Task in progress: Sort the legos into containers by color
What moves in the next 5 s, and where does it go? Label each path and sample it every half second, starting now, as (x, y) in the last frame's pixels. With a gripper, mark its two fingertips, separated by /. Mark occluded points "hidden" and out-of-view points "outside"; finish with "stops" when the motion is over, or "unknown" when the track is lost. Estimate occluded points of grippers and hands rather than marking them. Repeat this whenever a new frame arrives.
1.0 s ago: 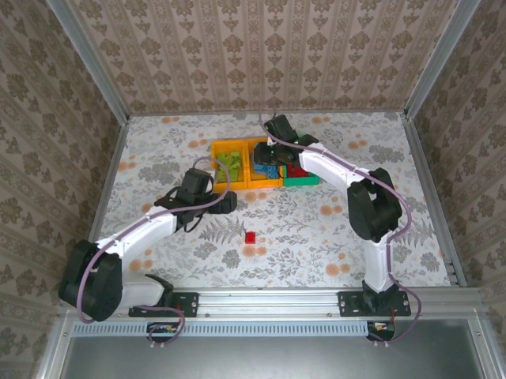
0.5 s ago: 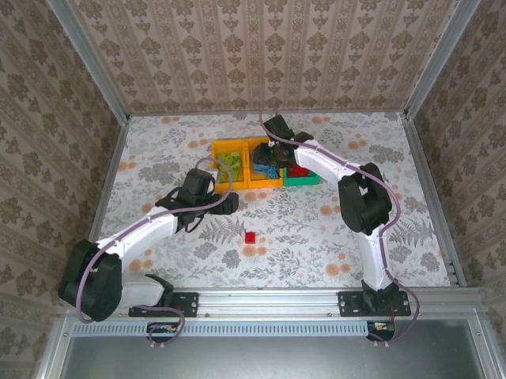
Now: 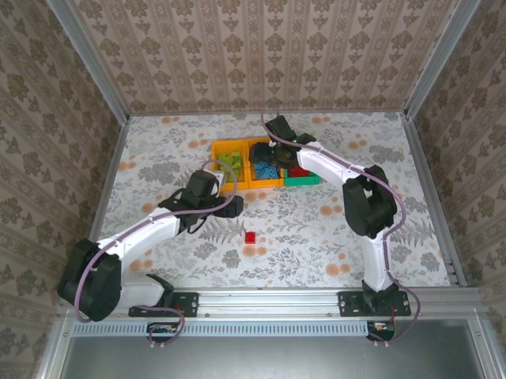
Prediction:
red lego brick: (250, 237) hidden hidden hidden hidden hidden (300, 162) stops
robot's left gripper: (213, 199)/(238, 203) (237, 227)/(259, 239) (241, 236)/(262, 245) (246, 237)/(256, 241) (262, 205)/(271, 207) (297, 160)/(305, 162) (298, 151)/(310, 151) (284, 154)/(305, 155) (203, 150)/(232, 156) (140, 182)/(171, 180) (147, 184)/(175, 183)
robot's right gripper: (255, 157)/(274, 160) (279, 159)/(300, 164) (304, 165)/(327, 172) (330, 172)/(354, 182) (334, 180)/(358, 191) (339, 195)/(364, 207) (340, 199)/(364, 211) (339, 198)/(365, 208) (344, 186)/(373, 188) (344, 176)/(371, 178) (344, 174)/(372, 177)

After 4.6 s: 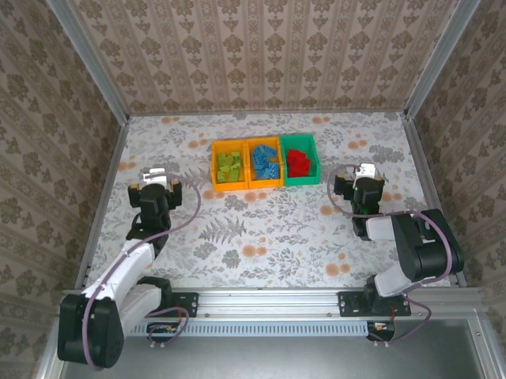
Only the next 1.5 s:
robot's left gripper: (139, 185)/(169, 183) (149, 186)/(177, 185) (152, 179)/(180, 179) (154, 179)/(181, 179)

